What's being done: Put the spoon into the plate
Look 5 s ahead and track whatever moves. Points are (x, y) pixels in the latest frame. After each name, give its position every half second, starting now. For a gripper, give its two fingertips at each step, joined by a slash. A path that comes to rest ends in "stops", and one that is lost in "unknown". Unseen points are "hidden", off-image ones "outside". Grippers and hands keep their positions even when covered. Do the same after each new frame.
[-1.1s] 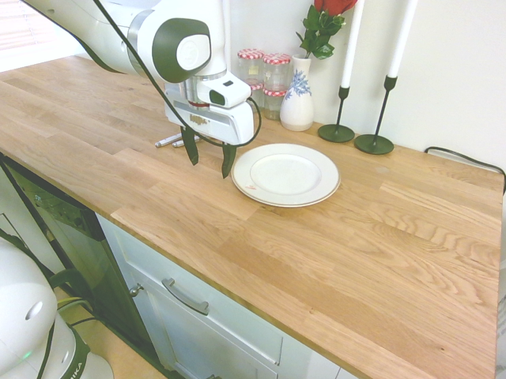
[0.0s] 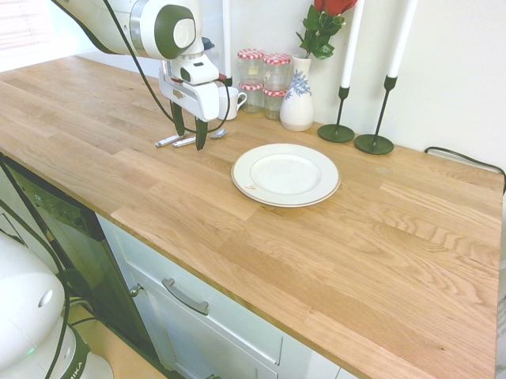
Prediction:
spoon with white handle: (200, 139) (200, 139) (200, 139) (200, 139) (201, 140) (201, 140) (221, 134) (246, 127) (271, 133) (288, 164) (289, 174)
gripper: (200, 146)/(182, 133) (200, 145)/(185, 134) (203, 146)/(188, 135) (202, 149)/(188, 138) (196, 146)/(188, 140) (193, 144)/(191, 142) (193, 139)/(192, 138) (216, 103)/(215, 103) (268, 142)/(267, 141) (282, 174)/(280, 174) (282, 178)/(281, 177)

